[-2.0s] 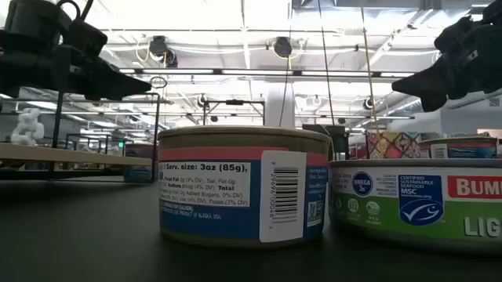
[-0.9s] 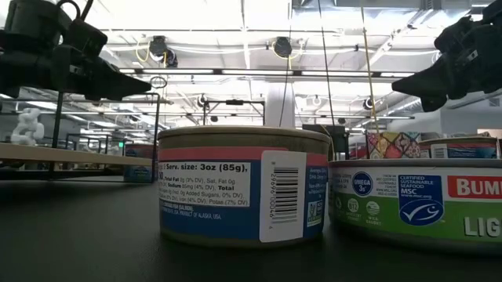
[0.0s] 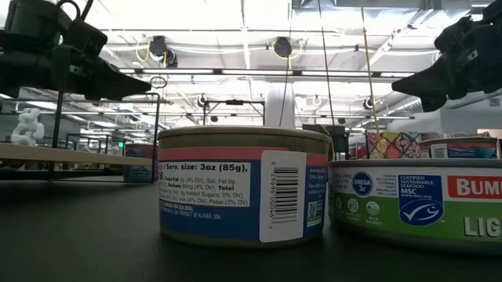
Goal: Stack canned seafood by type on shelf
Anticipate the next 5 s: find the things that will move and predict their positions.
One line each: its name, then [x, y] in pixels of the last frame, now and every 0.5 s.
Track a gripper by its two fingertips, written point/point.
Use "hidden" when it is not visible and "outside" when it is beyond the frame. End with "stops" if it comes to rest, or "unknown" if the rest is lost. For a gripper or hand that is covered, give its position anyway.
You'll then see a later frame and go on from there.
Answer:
left gripper: [152, 86]/[149, 88] [152, 86]/[149, 88] [152, 86]/[149, 88] [152, 86]/[149, 88] [151, 92]/[148, 94] [155, 75]/[152, 77] [163, 43]/[160, 46] [170, 11]/[167, 14] [180, 19]/[177, 22] [193, 42]/[191, 46] [209, 70]/[210, 80]
right gripper: [391, 84]/[393, 88] [391, 84]/[393, 88] [391, 84]/[393, 88] [391, 81]/[392, 85] [389, 70]/[391, 74] [385, 58]/[384, 65] [378, 45]/[374, 57] [371, 32]/[363, 49] [320, 30]/[312, 45] [276, 67]/[273, 71] [287, 122]/[287, 126]

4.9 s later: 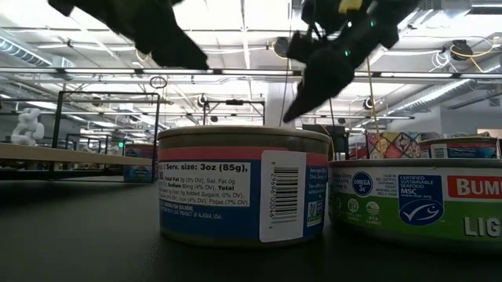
left gripper: [207, 57]/[208, 68] [217, 119]/[217, 128] [218, 125]/[217, 131] [220, 129]/[217, 132] stops
right gripper: [285, 117]/[284, 121] [296, 142]/[298, 146] [284, 143]/[298, 151] [275, 147]/[301, 157] [267, 155]/[288, 164] [261, 157]/[278, 165] [262, 157]/[277, 165] [262, 157]/[275, 165] [261, 157]/[273, 165] [265, 156]/[276, 165] [268, 157]/[281, 166]

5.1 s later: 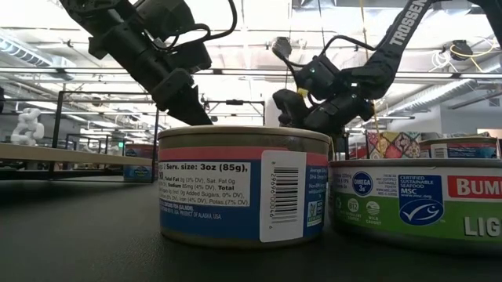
left gripper: [218, 130]/[216, 133] [218, 130]/[216, 133] [218, 130]/[216, 133] [218, 130]/[216, 133] [218, 130]/[216, 133] [217, 130]/[215, 133] [226, 121]/[222, 125] [228, 118]/[223, 123] [227, 119]/[223, 123] [226, 119]/[222, 124] [232, 112]/[229, 116]
right gripper: [269, 157]/[282, 166] [275, 159]/[293, 167] [277, 158]/[296, 167] [278, 157]/[298, 166] [280, 156]/[301, 166] [289, 154]/[309, 165] [293, 145]/[312, 157] outside outside outside [413, 99]/[500, 94]

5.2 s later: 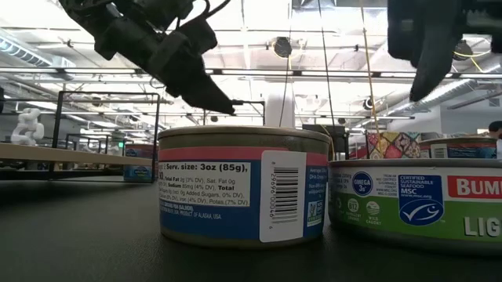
blue and pink salmon can: [244, 186] [244, 186] [231, 186] [217, 186] [212, 185] stops
green Bumble Bee tuna can: [430, 204] [430, 204] [403, 202] [376, 199] [351, 195] [335, 192] stops
left gripper: [235, 110]/[231, 114] [235, 110]/[231, 114] [235, 110]/[231, 114] [237, 95]/[237, 104] [249, 113]/[247, 120] [255, 136]/[250, 141] [255, 144]/[248, 149] [255, 152]/[246, 157] stops
right gripper: [413, 99]/[500, 94] [402, 119]/[500, 118] [401, 133]/[500, 136] [380, 122]/[489, 167] [340, 105]/[413, 152] [316, 107]/[353, 136] [300, 122]/[328, 145] [284, 137]/[303, 155] [277, 144]/[290, 159] [265, 136]/[277, 150] [262, 121]/[267, 135]

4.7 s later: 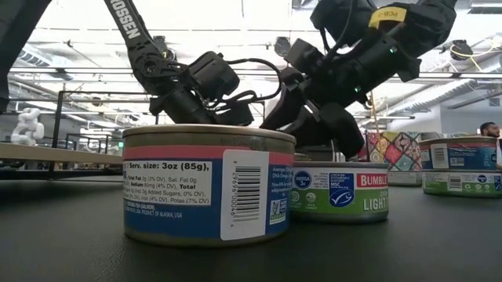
silver seafood tin: hidden hidden hidden hidden hidden hidden hidden hidden [276, 146] [291, 151] [296, 155]
left gripper: [255, 155]/[246, 161] [255, 155]/[246, 161] [254, 155]/[246, 161] [254, 154]/[247, 160] [254, 151]/[250, 158] [254, 149]/[252, 156] [254, 147]/[253, 155] [261, 142]/[260, 149] [271, 136]/[268, 141] [284, 130]/[281, 135] [275, 124]/[272, 130]
right gripper: [258, 131]/[270, 143] [265, 114]/[264, 130] [272, 101]/[271, 110] [278, 95]/[279, 103] [280, 101]/[288, 114] [283, 107]/[298, 124] [280, 123]/[302, 141] [277, 132]/[299, 149] [275, 132]/[299, 150] [282, 133]/[303, 152] [292, 147]/[310, 161]

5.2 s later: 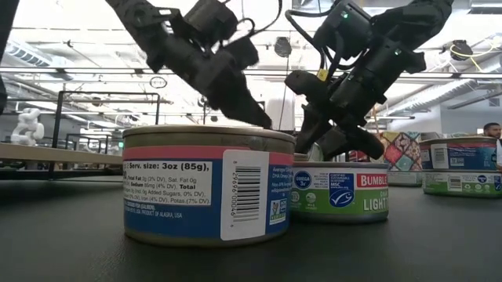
silver seafood tin: [298, 157] [253, 102] [197, 93] [138, 117] [127, 139] [129, 141] stops
left gripper: [271, 121]/[268, 128] [227, 66]/[224, 71] [170, 56]/[167, 62] [160, 57]/[157, 61] [159, 57]/[156, 61] [159, 57]/[156, 61] [160, 57]/[157, 61] [161, 63]/[158, 67] [155, 78]/[152, 83] [146, 104]/[142, 109] [148, 121]/[144, 128]
right gripper: [296, 152]/[312, 164] [253, 92]/[271, 108] [197, 81]/[213, 103] [137, 104]/[157, 124] [128, 126]/[147, 147] [129, 125]/[148, 150] [131, 121]/[150, 154] [131, 123]/[150, 156] [131, 123]/[150, 156] [130, 119]/[150, 155] [130, 119]/[150, 155]

